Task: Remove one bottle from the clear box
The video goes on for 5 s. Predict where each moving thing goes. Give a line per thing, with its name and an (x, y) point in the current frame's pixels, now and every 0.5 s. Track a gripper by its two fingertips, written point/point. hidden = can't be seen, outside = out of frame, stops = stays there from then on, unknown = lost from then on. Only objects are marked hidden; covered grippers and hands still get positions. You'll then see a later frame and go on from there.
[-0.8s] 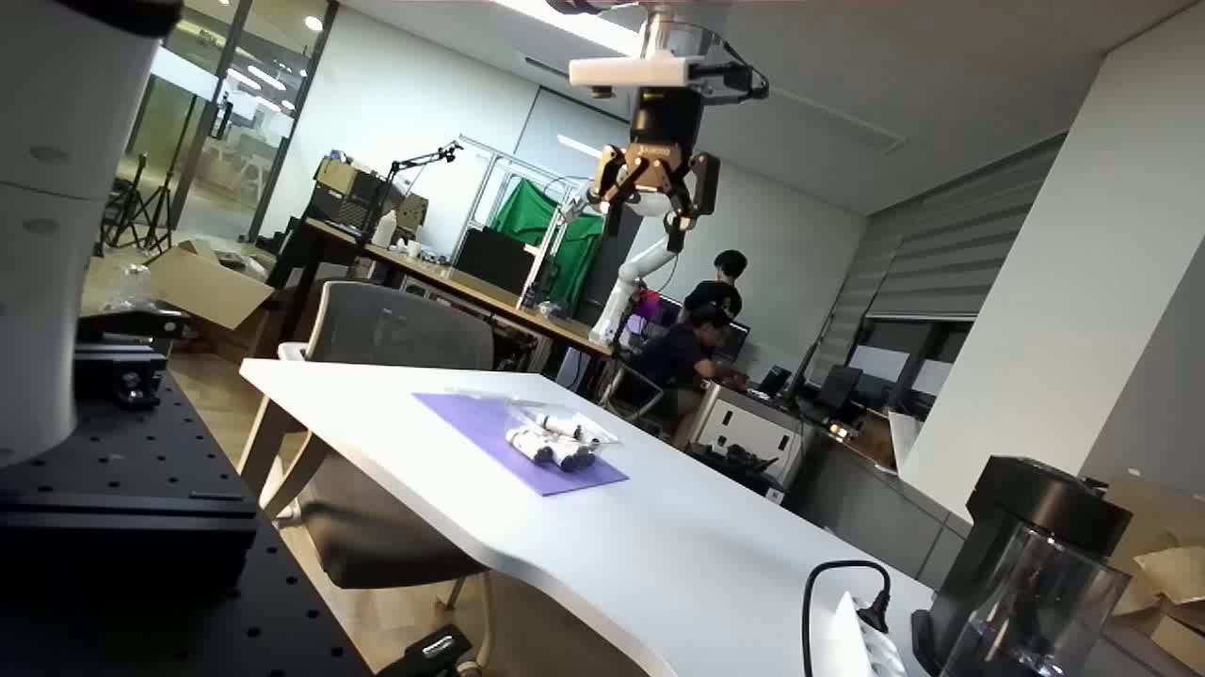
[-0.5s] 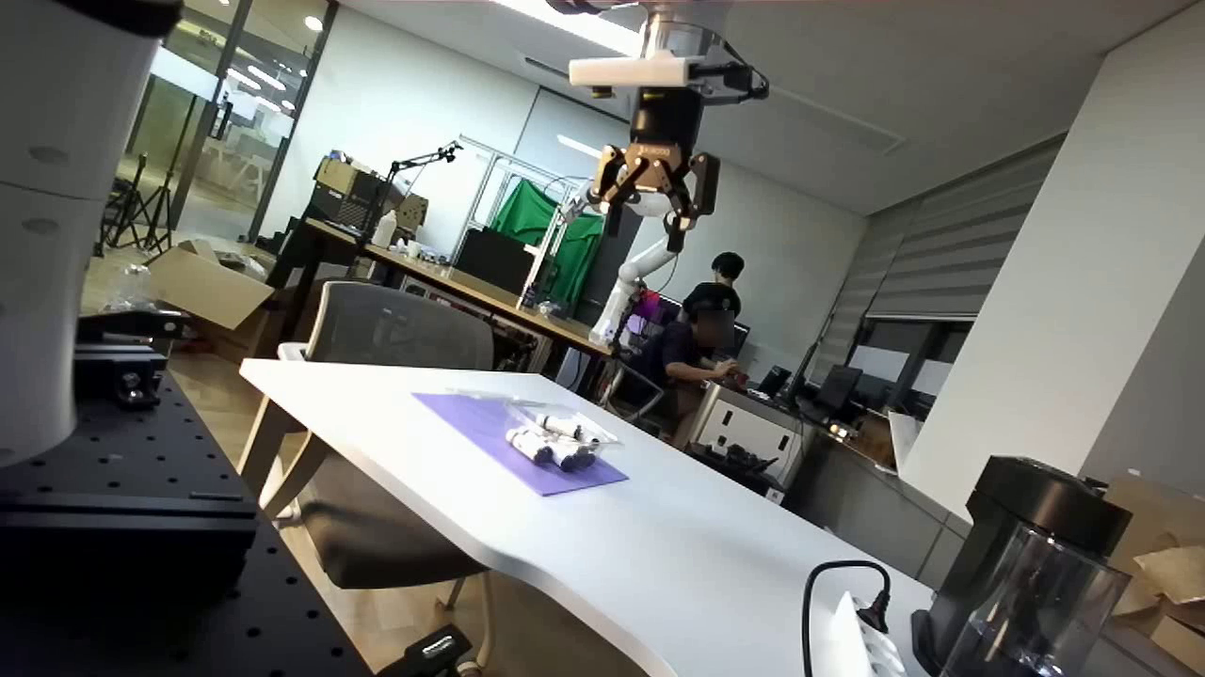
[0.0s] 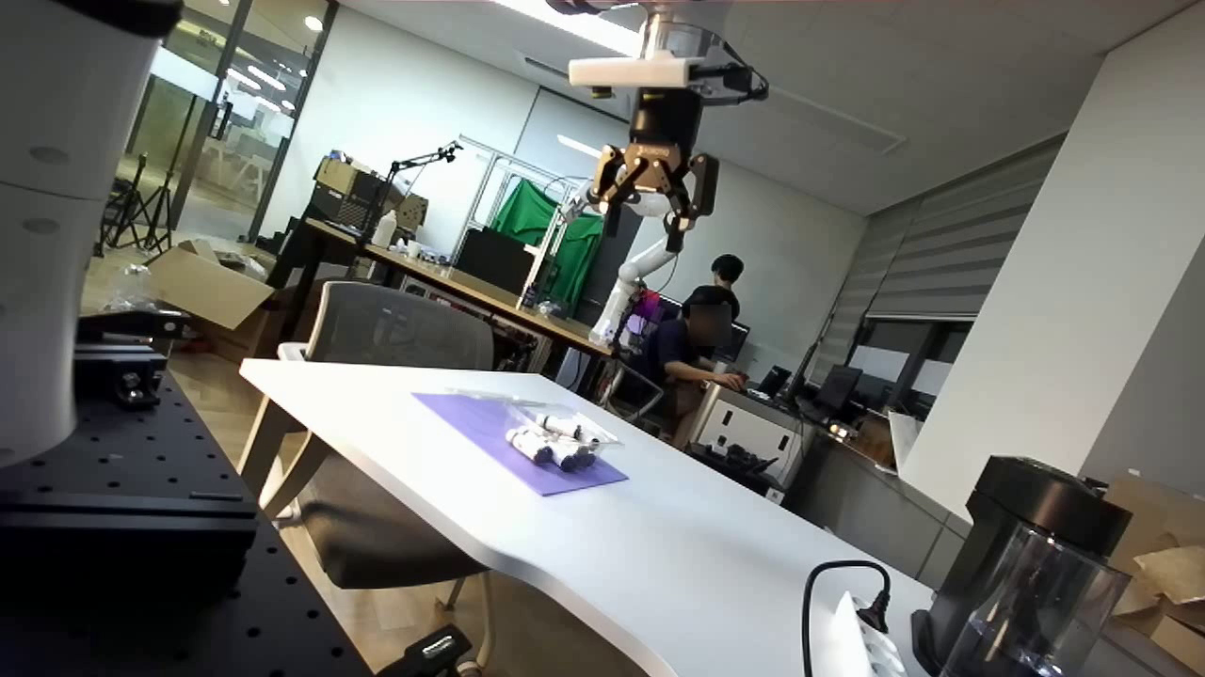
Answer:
gripper: (669, 254)/(611, 239) (643, 299)/(586, 279) (613, 369)/(562, 354) (605, 399)/(562, 397) (600, 396)/(567, 407) (597, 396)/(565, 408) (590, 406)/(555, 415) (580, 413)/(541, 417) (570, 421)/(529, 423) stops

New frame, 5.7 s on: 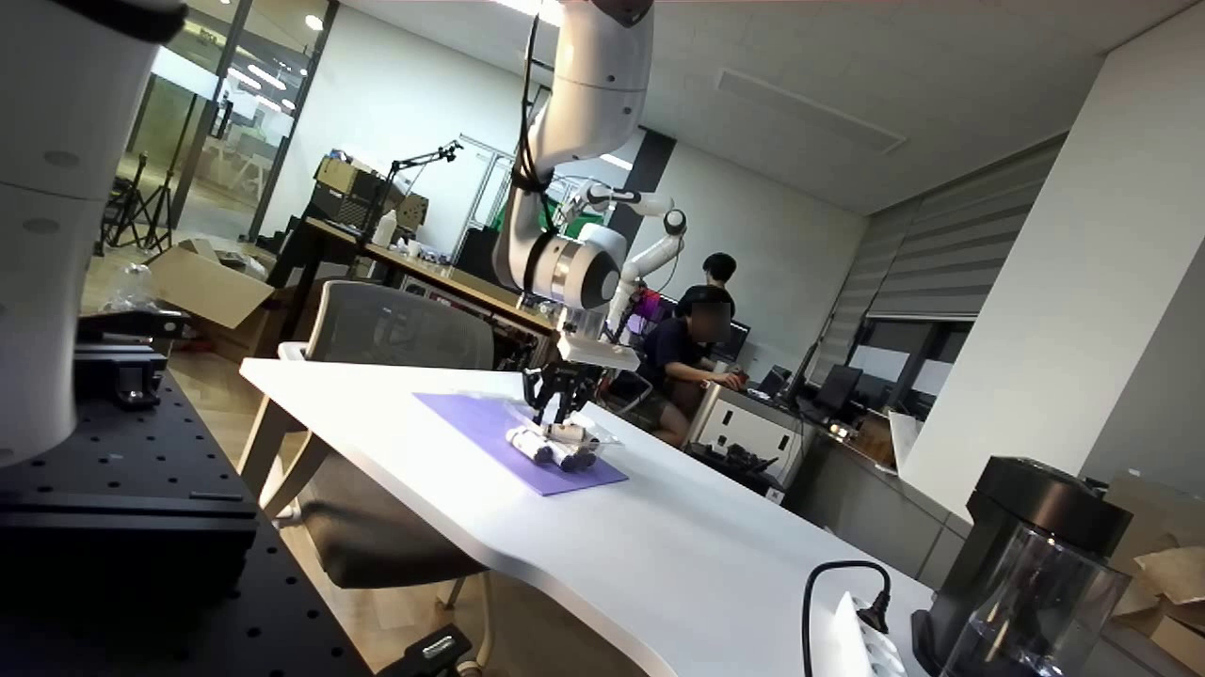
small white bottle with dark cap: (563, 433) (564, 433) (563, 435) (569, 433) (585, 424) (607, 415) (688, 425) (724, 508) (716, 534) (703, 541) (698, 543)
gripper: (555, 428)/(535, 426) (567, 427)/(538, 424) (578, 430)/(539, 423) (569, 432)/(543, 428) (564, 432)/(552, 429) (610, 407)/(598, 404) (705, 423)/(690, 419) (734, 511)/(718, 505) (727, 537)/(713, 529) (718, 543)/(706, 535) (712, 545)/(699, 537)

